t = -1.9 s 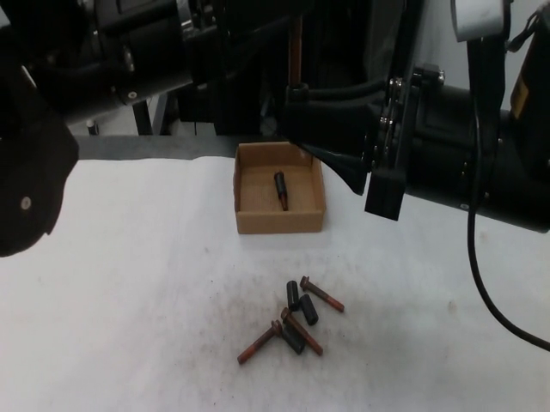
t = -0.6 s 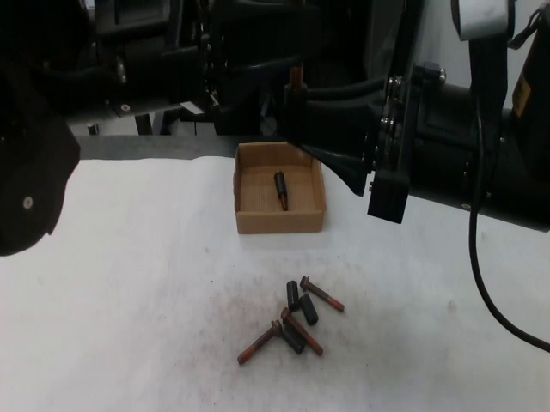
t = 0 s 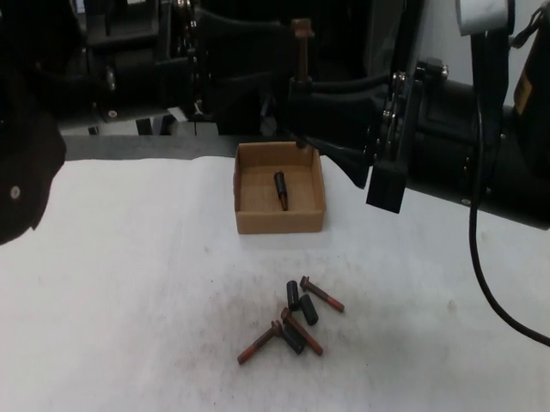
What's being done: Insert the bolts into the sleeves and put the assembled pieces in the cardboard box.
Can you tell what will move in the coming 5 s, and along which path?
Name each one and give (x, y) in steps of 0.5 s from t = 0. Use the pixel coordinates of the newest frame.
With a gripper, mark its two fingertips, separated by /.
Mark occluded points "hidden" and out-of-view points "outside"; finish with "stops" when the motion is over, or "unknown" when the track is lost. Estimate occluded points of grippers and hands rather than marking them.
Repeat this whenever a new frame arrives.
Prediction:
rusty bolt: (302, 82) (300, 118) (286, 130) (278, 144) (308, 160) (298, 180) (293, 196) stops
black sleeve: (300, 106) (299, 105) (285, 121) (277, 138) (306, 154) (297, 174) (292, 192) stops
left gripper: (287, 36)/(292, 56) (262, 0)/(268, 0) (177, 115)/(200, 113) (103, 217)/(140, 212) (99, 232)/(137, 225) (101, 218)/(139, 213) (123, 233)/(157, 227) (172, 269)/(200, 266) (214, 301)/(238, 310) (248, 327)/(269, 345) (252, 331)/(269, 346)
right gripper: (291, 115)/(296, 98) (291, 113)/(296, 96) (279, 126)/(287, 116) (272, 139)/(283, 135) (300, 155)/(312, 151) (292, 166)/(307, 161) (302, 163)/(321, 156) (342, 168)/(361, 157) (394, 198)/(417, 182) (435, 221)/(461, 202) (435, 221)/(461, 202)

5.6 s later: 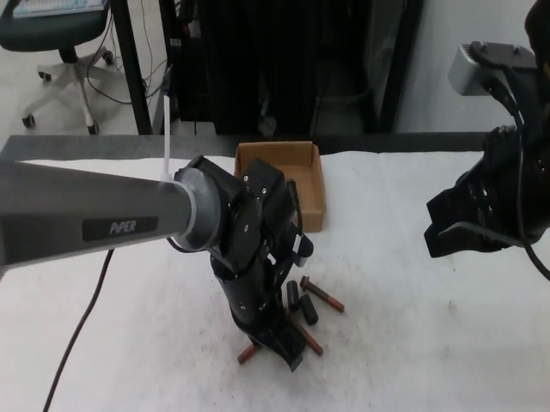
rusty bolt: (260, 341) (254, 319) (195, 194) (38, 112) (33, 203) (35, 219) stops
left gripper: (257, 336)/(268, 347) (252, 311)/(262, 321) (193, 184)/(204, 193) (32, 97)/(50, 100) (30, 185)/(49, 189) (33, 201)/(52, 206) stops
right gripper: (435, 221)/(461, 202) (426, 214)/(451, 193) (376, 219)/(397, 195) (291, 318)/(311, 299) (294, 341)/(313, 324) (293, 349)/(312, 337) (289, 323)/(307, 308) (292, 328)/(309, 314) (297, 342)/(314, 330) (297, 342)/(313, 330) (296, 345)/(310, 334)

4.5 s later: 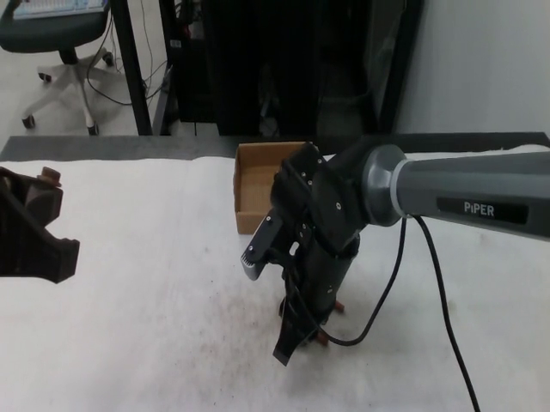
black sleeve: hidden hidden hidden hidden (287, 62) (256, 58) (217, 30) (204, 13) (204, 13) (204, 14) (206, 20)
right gripper: (297, 342)/(313, 330) (296, 345)/(310, 334) (295, 348)/(307, 338) (292, 315)/(302, 306) (283, 140)/(292, 126) (247, 66)/(256, 50) (209, 37)/(216, 22) (198, 19)/(203, 5) (198, 20)/(203, 6) (197, 21)/(203, 7) (200, 27)/(205, 12)

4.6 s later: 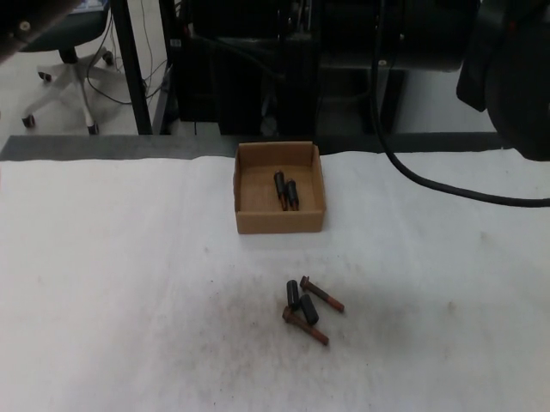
rusty bolt: hidden hidden hidden hidden hidden hidden hidden hidden (229, 37) (257, 89) (290, 148)
black sleeve: (204, 15) (207, 21) (210, 28) (214, 30) (217, 28) (221, 26) (222, 22) (224, 18) (225, 18) (254, 75) (288, 142)
right gripper: (197, 21)/(203, 7) (200, 28)/(206, 13) (204, 35)/(209, 20) (207, 37)/(213, 21) (211, 35)/(216, 19) (214, 33)/(220, 17) (215, 29)/(221, 13) (216, 24)/(222, 9) (217, 25)/(223, 9) (246, 80)/(255, 70) (281, 143)/(293, 139)

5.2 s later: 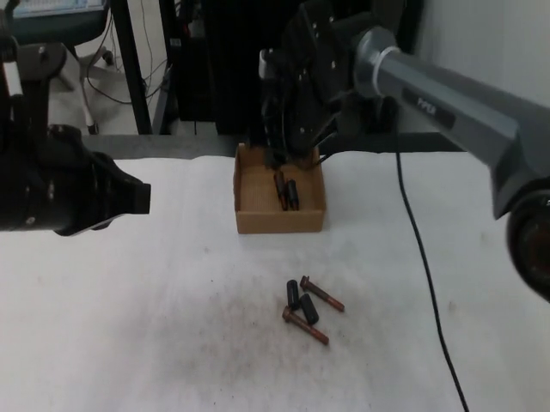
rusty bolt: (277, 173) (258, 192) (257, 197) (257, 197) (257, 197) (257, 197) (257, 197) hidden hidden hidden hidden
black sleeve: (274, 167) (256, 188) (255, 192) (255, 192) (255, 192) (255, 192) (255, 192) hidden hidden hidden hidden
rusty bolt: (322, 294) (322, 294) (322, 294) (322, 294) (322, 294) (321, 294) (321, 290) (394, 246) (467, 201) (499, 196) (500, 209)
left gripper: (107, 196)/(143, 191) (107, 196)/(143, 191) (107, 196)/(143, 191) (93, 170)/(127, 165) (90, 163)/(123, 159) (90, 163)/(123, 159) (90, 165)/(123, 161) (166, 198)/(196, 201) (241, 231)/(269, 241) (275, 264)/(302, 273) (284, 291)/(309, 295)
right gripper: (268, 167)/(280, 162) (256, 157)/(278, 151) (295, 205)/(309, 194) (310, 288)/(322, 279) (310, 294)/(324, 282) (313, 300)/(323, 291) (315, 294)/(323, 286) (387, 245)/(396, 236) (459, 196)/(469, 187) (491, 190)/(501, 181) (492, 204)/(502, 195)

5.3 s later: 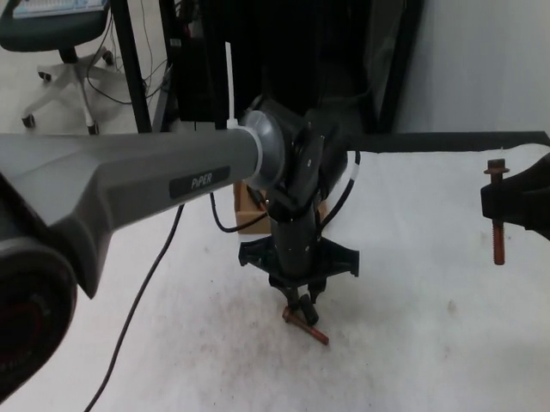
rusty bolt: (498, 211) (498, 212) (498, 214) (498, 215) (492, 162) (481, 62) (426, 5) (317, 3) (289, 24) (286, 40) (283, 54)
black sleeve: (292, 294) (292, 294) (294, 295) (291, 304) (288, 255) (291, 146) (299, 138) (280, 126) (269, 110) (270, 124) (273, 144)
rusty bolt: (305, 326) (305, 326) (305, 326) (303, 333) (302, 341) stops
left gripper: (290, 301)/(314, 303) (283, 294)/(304, 295) (286, 294)/(304, 293) (285, 307)/(299, 306) (283, 260)/(295, 263) (286, 143)/(296, 153) (296, 130)/(303, 145) (278, 117)/(285, 134) (267, 102)/(274, 119) (268, 116)/(274, 133) (272, 135)/(277, 153)
right gripper: (489, 206)/(498, 197) (488, 207)/(498, 197) (488, 209)/(498, 200) (488, 210)/(498, 201) (484, 158)/(493, 151) (477, 59)/(486, 56) (433, 0)/(441, 0) (316, 0)/(325, 0) (285, 8)/(293, 0) (282, 22)/(289, 10) (279, 37)/(287, 22)

